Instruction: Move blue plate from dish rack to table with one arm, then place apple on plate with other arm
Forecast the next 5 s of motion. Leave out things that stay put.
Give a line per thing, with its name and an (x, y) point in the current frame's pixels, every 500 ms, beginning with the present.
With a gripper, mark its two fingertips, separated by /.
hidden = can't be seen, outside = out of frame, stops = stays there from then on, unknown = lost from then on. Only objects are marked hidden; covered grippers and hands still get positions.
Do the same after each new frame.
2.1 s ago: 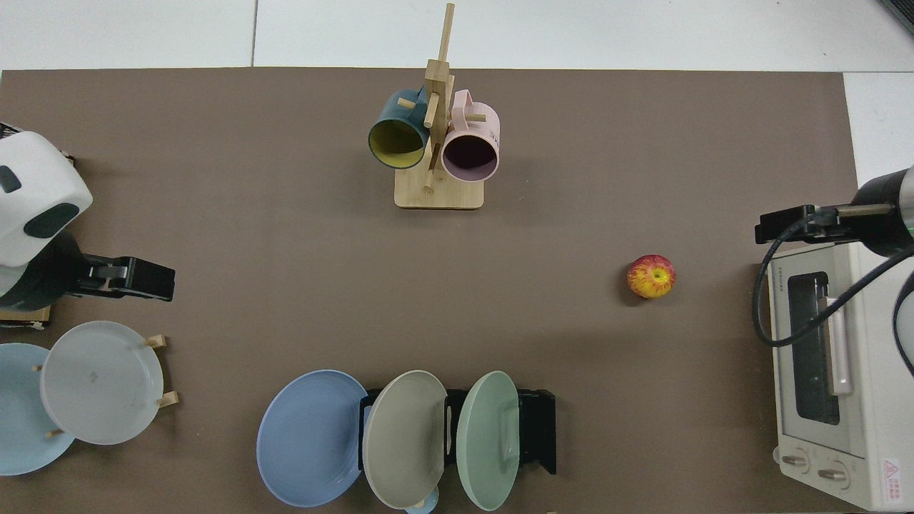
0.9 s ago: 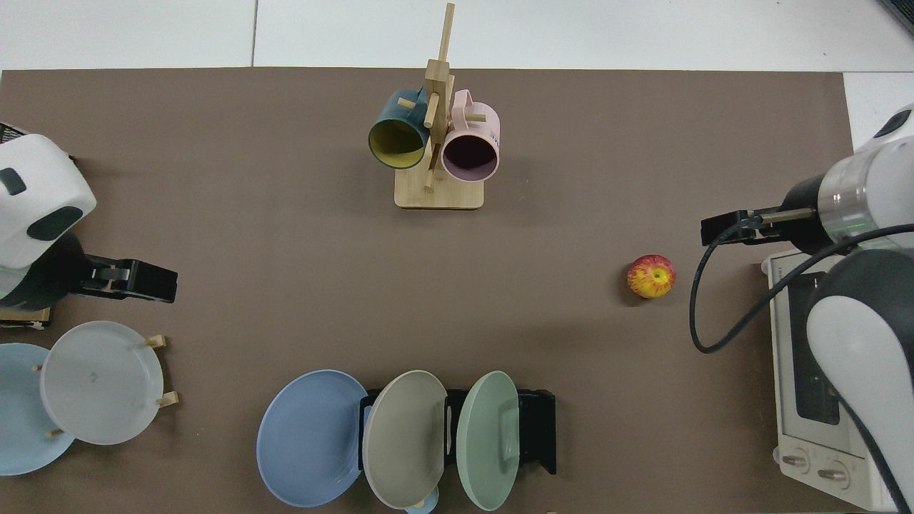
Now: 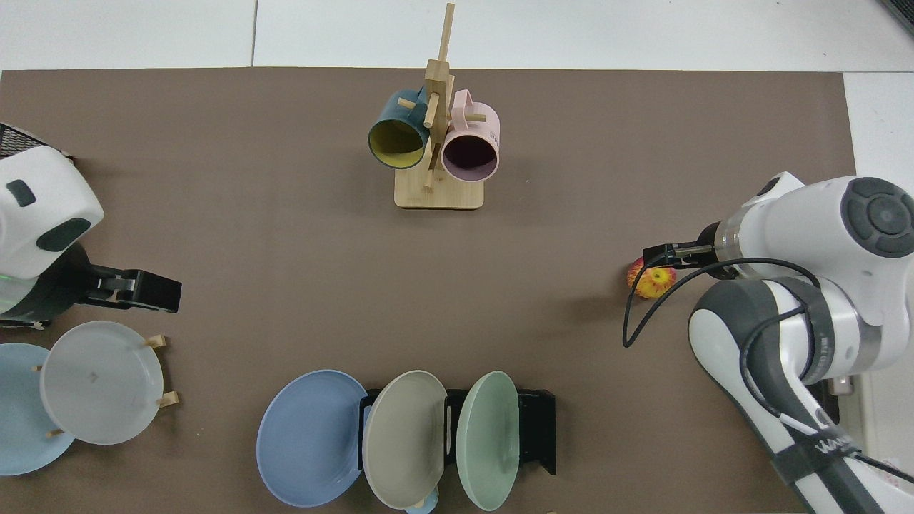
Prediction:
blue plate: (313, 438) (313, 438) (313, 438) (313, 438) (316, 438) (321, 439) (314, 439) (302, 437) (277, 396) (272, 331) (300, 279)
red-yellow apple: (651, 277) (651, 277) (651, 277) (652, 277) (669, 260) (710, 250) (734, 264) (706, 269) (663, 278) (661, 281) (651, 289)
robot's left gripper: (173, 302)/(92, 296) (229, 361)/(160, 355) (280, 407)/(221, 399) (303, 436)/(248, 427) (321, 444)/(270, 433) (318, 444)/(289, 438) (282, 430)/(275, 428) (273, 433)/(266, 432) (226, 393)/(218, 392) (227, 327)/(221, 327) (256, 277)/(251, 277)
robot's right gripper: (708, 261)/(653, 263) (687, 269)/(636, 271) (675, 276)/(627, 278) (669, 277)/(629, 278) (685, 260)/(642, 261) (729, 249)/(679, 251) (757, 263)/(702, 266) (725, 269)/(670, 270) (685, 279)/(630, 279) (686, 280)/(630, 279) (674, 292)/(622, 291)

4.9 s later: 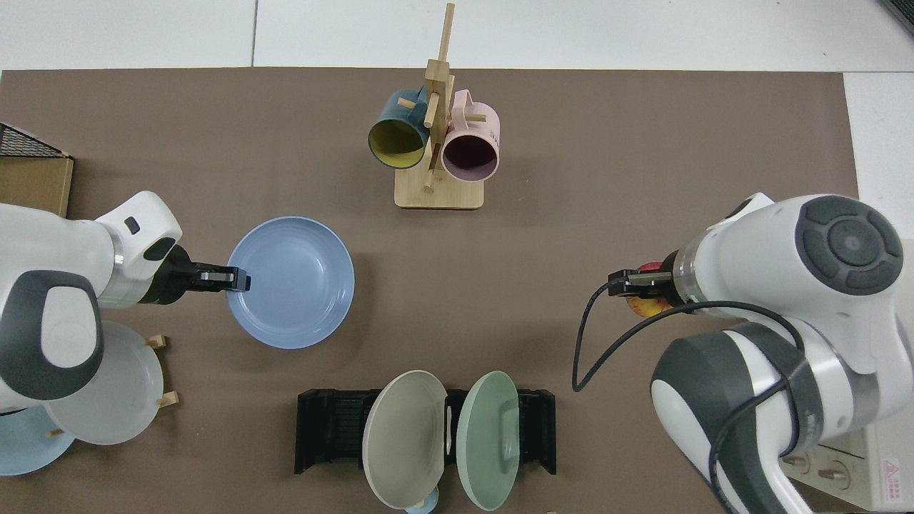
blue plate: (291, 283) (332, 273) (369, 281) (402, 284) (429, 284) (435, 286) stops
red-yellow apple: (654, 290) (632, 292) (589, 304) (556, 311) (534, 312) (515, 313) (501, 312) (485, 310) (465, 312) (455, 314) (446, 320)
robot's left gripper: (249, 284)/(243, 284) (293, 276)/(288, 277) (332, 287)/(328, 288) (365, 292)/(362, 293) (397, 291)/(393, 292) (402, 292)/(387, 296) (391, 288)/(353, 292) (332, 295)/(282, 294) (252, 277)/(188, 272) (218, 281)/(144, 274) (192, 287)/(114, 282)
robot's right gripper: (678, 292)/(625, 290) (658, 293)/(607, 289) (613, 307)/(562, 300) (582, 315)/(531, 306) (560, 316)/(509, 306) (544, 318)/(494, 307) (531, 312)/(482, 301) (511, 312)/(464, 301) (492, 315)/(448, 304) (477, 315)/(436, 304) (471, 317)/(430, 306)

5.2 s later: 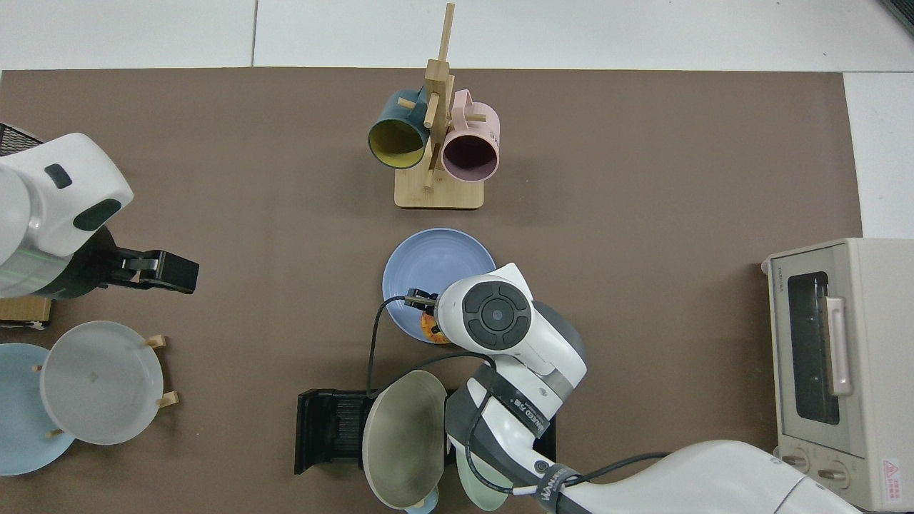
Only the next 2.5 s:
red-yellow apple: (443, 323) hidden (451, 304) stops
robot's left gripper: (189, 284)/(110, 280) (185, 281)/(107, 278) (181, 270)/(102, 266) (178, 270)/(98, 266) stops
robot's right gripper: (474, 319)/(426, 304) (472, 305)/(422, 288) (540, 266)/(481, 262) (645, 237)/(580, 242) (760, 240)/(693, 247) (809, 235)/(739, 237)

